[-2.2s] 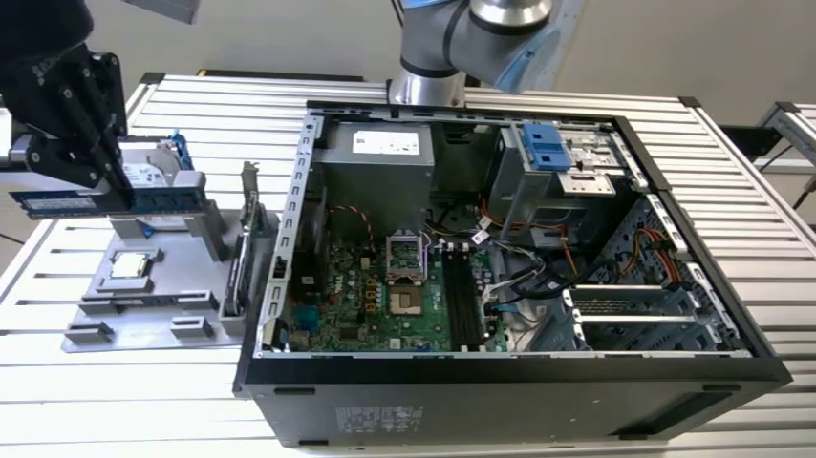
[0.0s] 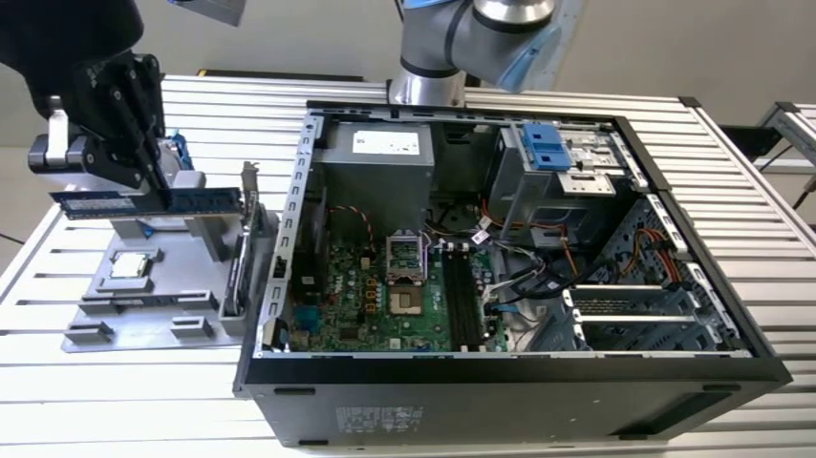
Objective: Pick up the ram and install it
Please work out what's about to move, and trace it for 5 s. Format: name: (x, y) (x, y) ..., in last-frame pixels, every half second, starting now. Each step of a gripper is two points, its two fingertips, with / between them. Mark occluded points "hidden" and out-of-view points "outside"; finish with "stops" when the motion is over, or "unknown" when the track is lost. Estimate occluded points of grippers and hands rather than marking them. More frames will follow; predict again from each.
RAM stick: (148, 204) (156, 204) (164, 204) (172, 204) (178, 204) (185, 204) (193, 204) (200, 204) (206, 204) (212, 204) (217, 204)
gripper: (159, 203)/(159, 203) (166, 203)/(166, 203) (174, 203)/(174, 203) (182, 203)/(182, 203) (189, 203)/(189, 203) (196, 203)/(196, 203) (202, 204)/(202, 204) (209, 204)/(209, 204) (215, 204)/(215, 204) (221, 204)/(221, 204) (227, 204)/(227, 204)

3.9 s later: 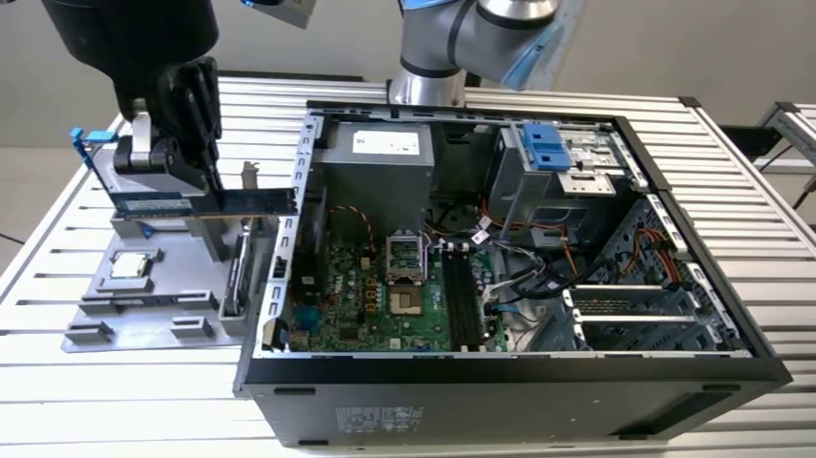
RAM stick: (205, 204) (211, 204) (216, 204) (221, 204) (227, 205) (232, 205) (238, 205) (243, 205) (249, 205) (254, 205) (260, 205)
gripper: (214, 204)/(214, 204) (220, 204)/(220, 204) (226, 204)/(226, 204) (231, 204)/(231, 204) (237, 204)/(237, 204) (242, 204)/(242, 204) (248, 204)/(248, 204) (253, 204)/(253, 204) (259, 204)/(259, 204) (264, 204)/(264, 204) (269, 204)/(269, 204)

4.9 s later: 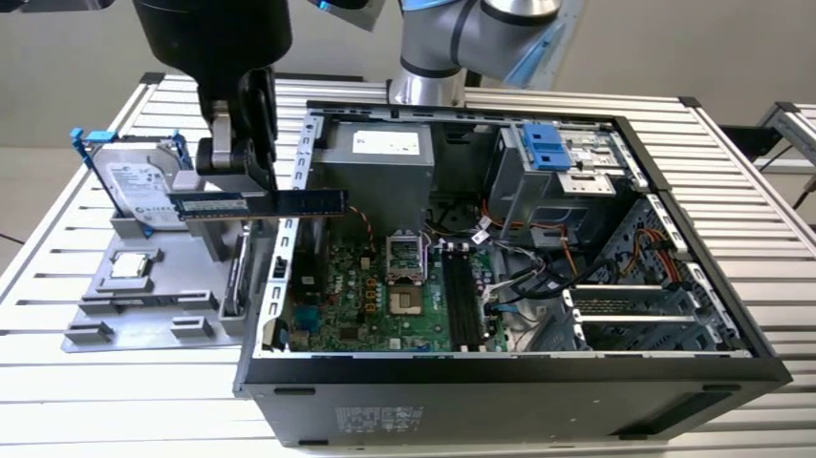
RAM stick: (259, 205) (265, 205) (272, 205) (277, 205) (282, 205) (287, 205) (292, 205) (298, 205) (303, 205) (309, 205) (314, 205)
gripper: (268, 204)/(268, 204) (274, 205)/(274, 205) (280, 205)/(280, 205) (285, 205)/(285, 205) (290, 205)/(290, 205) (295, 205)/(295, 205) (301, 205)/(301, 205) (306, 205)/(306, 205) (311, 205)/(311, 205) (316, 205)/(316, 205) (322, 205)/(322, 205)

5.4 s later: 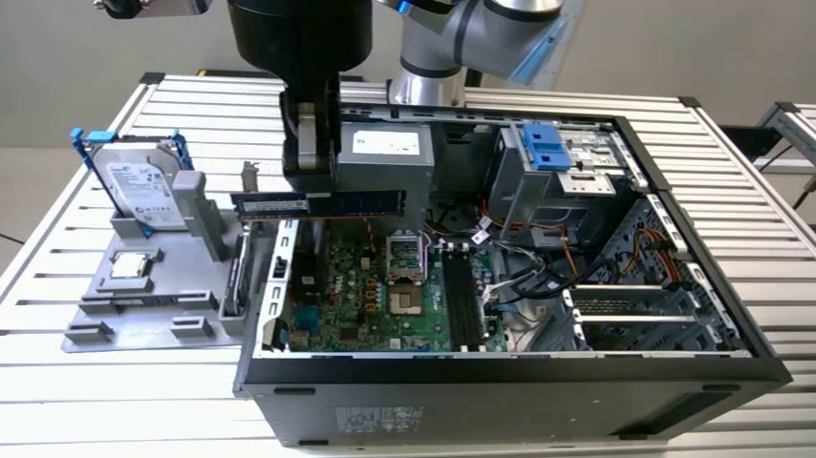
RAM stick: (319, 205) (324, 205) (329, 205) (337, 205) (343, 205) (349, 205) (356, 205) (362, 205) (371, 205) (377, 205) (384, 205)
gripper: (326, 205)/(326, 205) (331, 205)/(331, 205) (336, 205)/(336, 205) (343, 206)/(343, 206) (350, 206)/(350, 206) (357, 206)/(357, 206) (364, 206)/(364, 206) (370, 206)/(370, 206) (379, 206)/(379, 206) (384, 206)/(384, 206) (389, 206)/(389, 206)

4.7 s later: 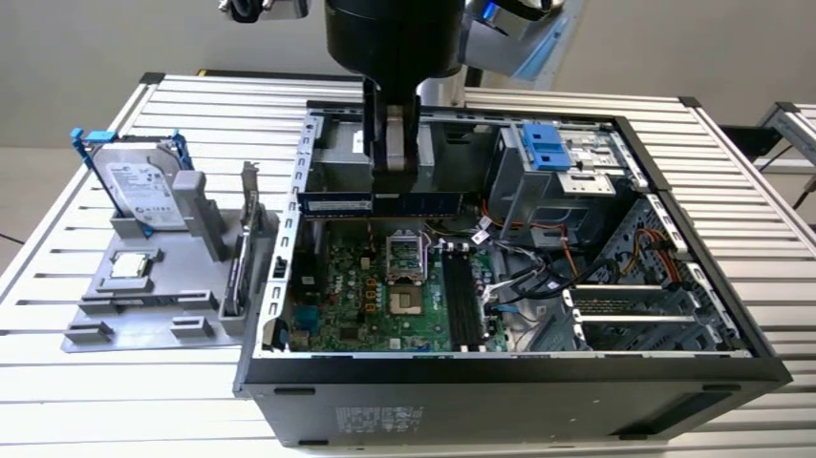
RAM stick: (380, 205) (386, 205) (392, 205) (399, 205) (409, 205) (419, 205) (430, 206) (438, 206) (447, 206) (456, 206) (467, 206)
gripper: (386, 206)/(386, 206) (392, 206)/(392, 206) (398, 206)/(398, 206) (404, 206)/(404, 206) (412, 206)/(412, 206) (422, 207)/(422, 207) (432, 207)/(432, 207) (442, 207)/(442, 207) (451, 207)/(451, 207) (460, 207)/(460, 207) (469, 207)/(469, 207)

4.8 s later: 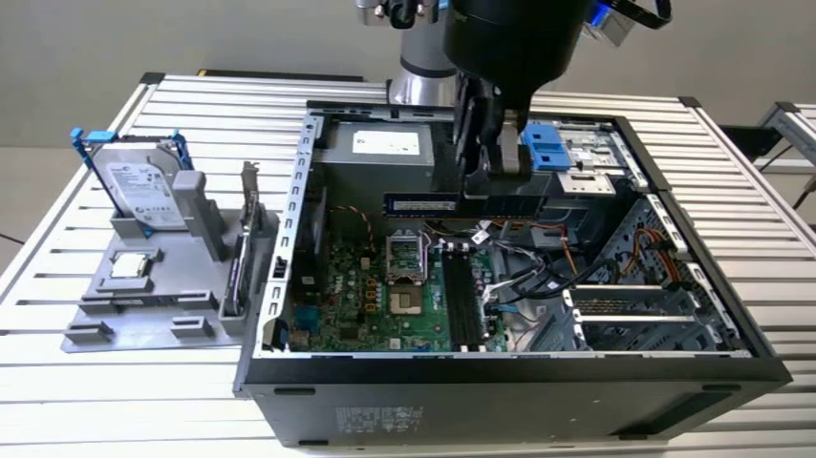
RAM stick: (464, 206) (472, 206) (481, 206) (490, 206) (499, 206) (507, 206) (516, 206) (524, 206) stops
gripper: (466, 207)/(466, 207) (474, 207)/(474, 207) (483, 207)/(483, 207) (491, 207)/(491, 207) (500, 208)/(500, 208) (508, 208)/(508, 208) (516, 208)/(516, 208) (524, 208)/(524, 208) stops

